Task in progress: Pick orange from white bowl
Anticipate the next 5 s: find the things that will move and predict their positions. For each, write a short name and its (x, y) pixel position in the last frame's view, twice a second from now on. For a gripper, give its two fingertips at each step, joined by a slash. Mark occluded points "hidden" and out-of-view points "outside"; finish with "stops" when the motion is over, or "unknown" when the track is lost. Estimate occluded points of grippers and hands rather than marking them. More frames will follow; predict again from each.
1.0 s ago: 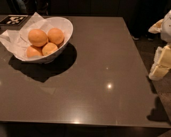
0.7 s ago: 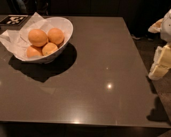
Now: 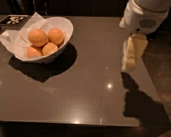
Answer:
robot gripper: (127, 70)/(121, 25) (113, 64)/(105, 20) (104, 58)/(98, 14) (84, 47)/(80, 6) (74, 42)/(70, 3) (65, 39)/(61, 1) (53, 36)/(49, 2) (47, 39)/(44, 7) (45, 42)/(40, 13) (43, 45)/(38, 17) (42, 46)/(38, 18)

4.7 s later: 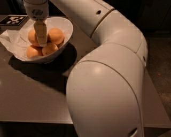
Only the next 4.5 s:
orange: (38, 38) (38, 38) (38, 38) (38, 38) (38, 38) (37, 38) (37, 37) (36, 35) (36, 33) (38, 35)
robot gripper: (43, 45)/(38, 17) (42, 46)/(37, 18) (42, 46)/(37, 19) (42, 46)/(36, 20) (41, 47)/(36, 24) (42, 46)/(36, 28) (41, 45)/(36, 29) (42, 44)/(35, 28) (44, 43)/(37, 26) (47, 46)/(40, 27)

